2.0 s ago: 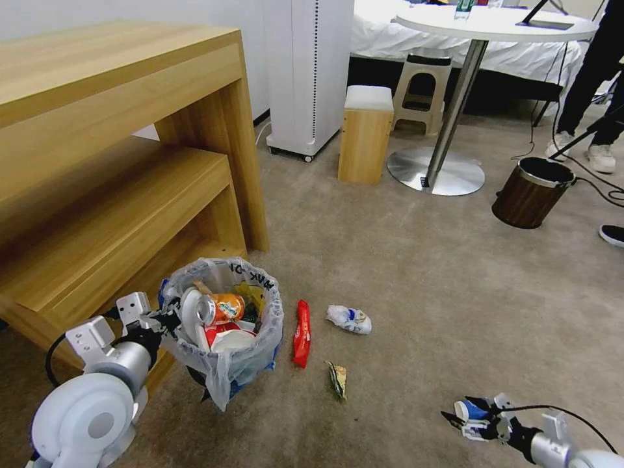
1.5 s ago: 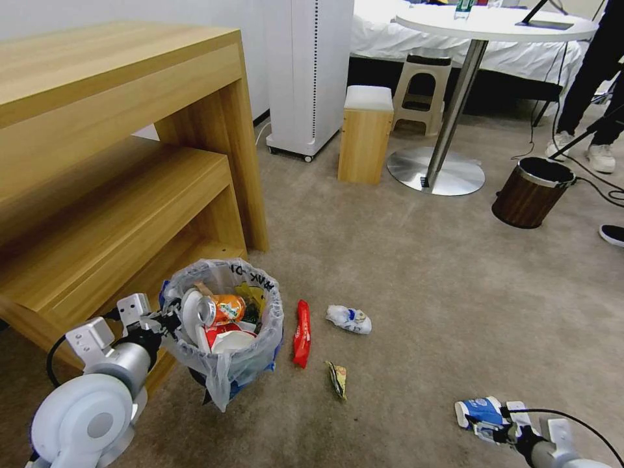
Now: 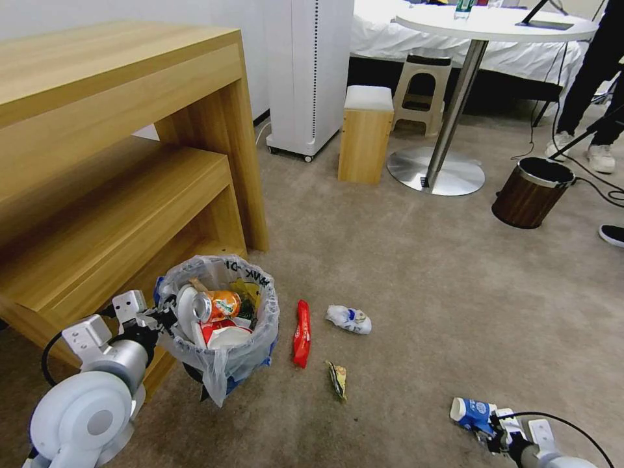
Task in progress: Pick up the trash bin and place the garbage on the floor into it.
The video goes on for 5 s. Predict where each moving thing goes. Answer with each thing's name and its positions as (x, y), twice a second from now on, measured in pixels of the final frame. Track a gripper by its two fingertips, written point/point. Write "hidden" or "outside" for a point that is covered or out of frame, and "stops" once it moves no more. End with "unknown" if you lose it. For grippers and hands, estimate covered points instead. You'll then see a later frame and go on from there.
trash bin with plastic liner: (217, 326) (217, 326) (233, 335) (263, 349) (281, 357) (281, 356) (281, 355) (264, 347) (220, 329) (163, 311) (168, 311)
blue and white paper cup: (474, 414) (477, 403) (426, 270) (382, 254) (347, 257) (325, 289) (303, 322) (273, 334) (232, 316) (177, 299) (183, 299)
robot's left gripper: (174, 299)/(175, 298) (173, 298)/(174, 297) (189, 305)/(190, 305) (224, 320)/(225, 320) (242, 322)/(243, 322) (239, 319)/(240, 319) (237, 318)/(238, 318) (223, 313)/(224, 312) (176, 299)/(177, 298) (111, 291)/(113, 290) (116, 291)/(117, 290)
robot's right gripper: (489, 426)/(473, 428) (478, 413)/(478, 413) (424, 275)/(424, 275) (377, 239)/(377, 239) (332, 272)/(332, 273) (313, 297)/(313, 298) (318, 302)/(321, 318) (364, 243)/(352, 265) (473, 234)/(440, 243) (477, 258)/(442, 266) (458, 267)/(425, 277)

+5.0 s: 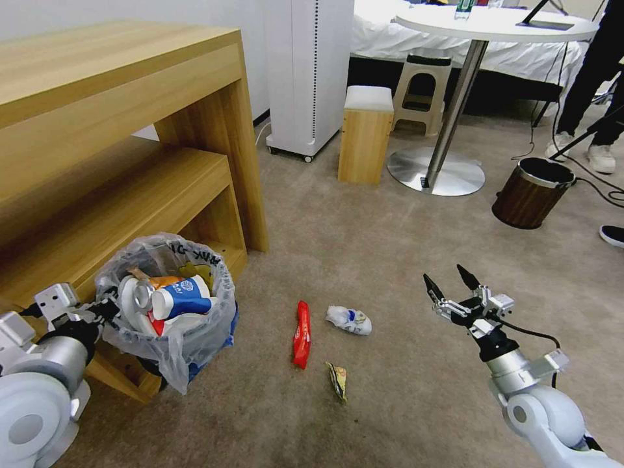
trash bin with plastic liner: (167, 311) (183, 317) (199, 324) (206, 326) (209, 326) stops
blue and white paper cup: (182, 298) (196, 303) (211, 309) (218, 311) (222, 311) stops
yellow snack wrapper: (337, 381) (340, 395) (340, 403) (340, 406) (340, 406) (340, 406) (340, 406) (340, 408) (341, 408) (344, 407) (350, 388)
crumpled white plastic wrapper: (349, 321) (352, 331) (353, 338) stops
red snack package: (302, 334) (303, 346) (303, 353) stops
robot's left gripper: (116, 291)/(117, 290) (130, 294)/(131, 293) (145, 299)/(146, 298) (162, 302)/(163, 301) stops
robot's right gripper: (458, 267)/(425, 277) (456, 267)/(423, 278) (428, 295)/(395, 305) (375, 335)/(350, 341) (350, 373)/(323, 369) (355, 396)/(326, 390) (361, 402)/(329, 401) (358, 402)/(325, 404) (354, 407)/(334, 409) (346, 413)/(345, 413) (346, 399)/(346, 399)

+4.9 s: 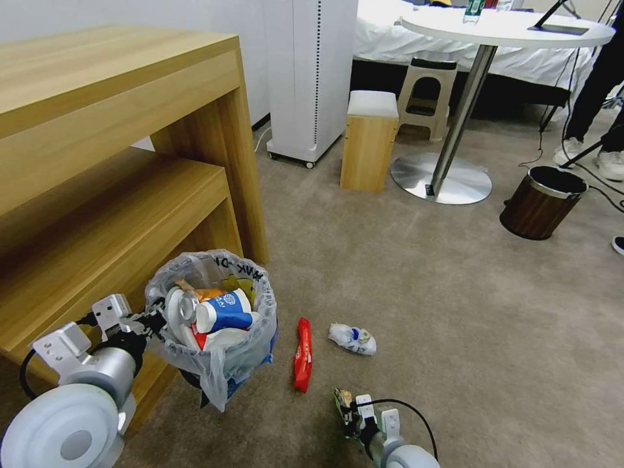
trash bin with plastic liner: (213, 327) (213, 329) (242, 345) (266, 357) (270, 361) (250, 345) (249, 346) (251, 349) (249, 349) (235, 344) (220, 343)
blue and white paper cup: (224, 311) (225, 313) (251, 329) (274, 343) (278, 347) (258, 332) (259, 333) (261, 335) (258, 336) (244, 331) (231, 330)
yellow snack wrapper: (343, 405) (364, 344) (315, 285) (311, 268) (289, 314) (269, 301) (269, 301) (272, 303) (269, 304) (254, 299) (240, 299)
robot's left gripper: (162, 301)/(163, 301) (163, 302)/(164, 301) (198, 316)/(199, 315) (218, 322)/(219, 322) (222, 325)/(223, 325) (200, 312)/(201, 311) (199, 312)/(200, 312) (202, 315)/(203, 315) (202, 318)/(203, 318) (177, 314)/(178, 313) (152, 312)/(153, 312)
robot's right gripper: (342, 409)/(342, 409) (363, 342)/(363, 342) (313, 292)/(313, 292) (311, 269)/(310, 270) (306, 276)/(294, 291) (379, 270)/(346, 281) (409, 300)/(375, 306) (405, 320)/(376, 327) (374, 324)/(350, 337) (368, 331)/(345, 344) (364, 336)/(342, 351)

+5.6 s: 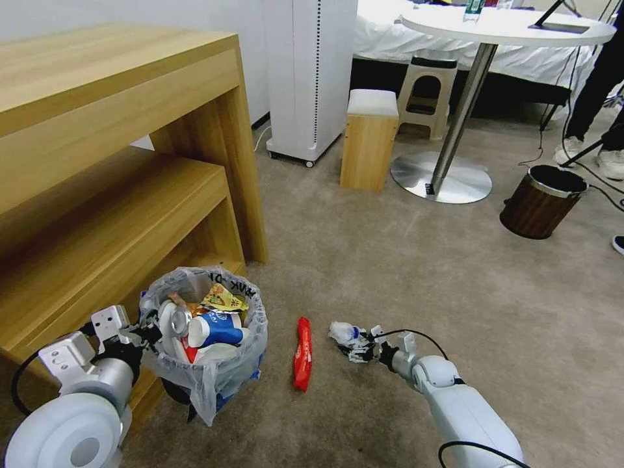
trash bin with plastic liner: (204, 341) (208, 341) (212, 342) (219, 344) (227, 347) (231, 347) (231, 345) (230, 343) (224, 340) (215, 340) (208, 338)
blue and white paper cup: (215, 329) (219, 329) (223, 330) (230, 331) (238, 333) (242, 334) (242, 332) (241, 331) (235, 328) (227, 327) (221, 326)
yellow snack wrapper: (224, 299) (228, 299) (231, 299) (239, 301) (246, 303) (250, 304) (249, 302) (249, 301) hidden hidden hidden
crumpled white plastic wrapper: (351, 338) (356, 333) (359, 335) (329, 301) (299, 267) (272, 254) (251, 271) (237, 295) (233, 293) (224, 293) (217, 292)
robot's left gripper: (155, 314)/(156, 313) (160, 314)/(161, 313) (162, 314)/(163, 313) (169, 314)/(170, 314) (178, 317)/(179, 317) (181, 315)/(183, 315) (182, 313)/(183, 312) (181, 313)/(183, 313) (172, 310)/(174, 310) (164, 310)/(165, 310) (148, 307)/(149, 307)
robot's right gripper: (362, 334)/(340, 347) (370, 342)/(353, 350) (372, 346)/(367, 348) (367, 308)/(367, 308) (311, 268)/(311, 268) (263, 269)/(263, 269) (259, 296)/(258, 302) (285, 275)/(280, 295) (360, 227)/(337, 247) (401, 244)/(373, 262) (399, 270)/(370, 288)

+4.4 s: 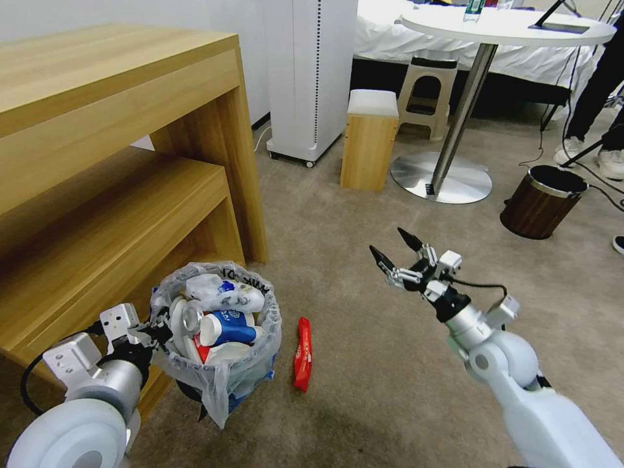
trash bin with plastic liner: (216, 340) (210, 339) (203, 337) (200, 337) (200, 337) (203, 346) (200, 351) (204, 349) stops
blue and white paper cup: (228, 328) (222, 326) (216, 325) (214, 325) (214, 327) (215, 334) (213, 338) (216, 337) stops
crumpled white plastic wrapper: (225, 293) (218, 292) (211, 290) (209, 291) (210, 292) (212, 300) (210, 304) (213, 303) stops
red snack package: (303, 355) (303, 358) (303, 361) (304, 375) (304, 398) (304, 398) (304, 398) (304, 398) (305, 398) (309, 394) (314, 370)
robot's left gripper: (166, 311)/(167, 310) (153, 307)/(154, 307) (147, 308)/(148, 308) (151, 309)/(152, 308) (149, 311)/(151, 311) (151, 320)/(152, 320) (149, 324)/(150, 323) (153, 323)/(154, 322) stops
robot's right gripper: (401, 233)/(373, 251) (400, 268)/(371, 287) (394, 271)/(365, 290) (388, 275)/(359, 294) (369, 295)/(340, 304) (331, 330)/(305, 334) (313, 354)/(285, 356) (319, 373)/(290, 369) (313, 379)/(290, 376) (315, 380)/(309, 379) (315, 354)/(315, 354)

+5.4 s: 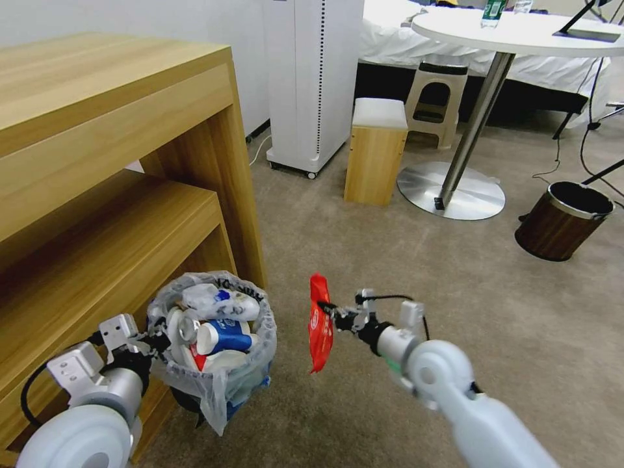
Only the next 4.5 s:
trash bin with plastic liner: (213, 349) (230, 363) (248, 372) (257, 372) (253, 371) (253, 361) (259, 351) (259, 355) (253, 364) (249, 371)
blue and white paper cup: (224, 336) (241, 350) (256, 363) (267, 364) (262, 362) (262, 350) (267, 340) (267, 345) (262, 357) (257, 366)
crumpled white plastic wrapper: (220, 302) (237, 316) (256, 326) (267, 329) (263, 326) (260, 316) (261, 309) (261, 316) (258, 328) (255, 337)
red snack package: (320, 323) (283, 302) (256, 317) (254, 338) (256, 336) (253, 325) (254, 319) (255, 325) (255, 336) (255, 345)
robot's left gripper: (165, 322)/(166, 322) (183, 333)/(185, 332) (198, 340)/(199, 340) (209, 342)/(210, 341) (206, 341)/(207, 340) (201, 333)/(202, 333) (213, 336)/(214, 335) (211, 344)/(212, 343) (211, 353)/(212, 352) (193, 349)/(210, 337)
robot's right gripper: (319, 300)/(319, 300) (278, 276)/(278, 276) (253, 294)/(253, 294) (251, 315)/(250, 317) (279, 305)/(263, 318) (349, 227)/(319, 239) (456, 184)/(411, 191) (451, 190)/(408, 195) (447, 194)/(404, 199) (442, 201)/(400, 207)

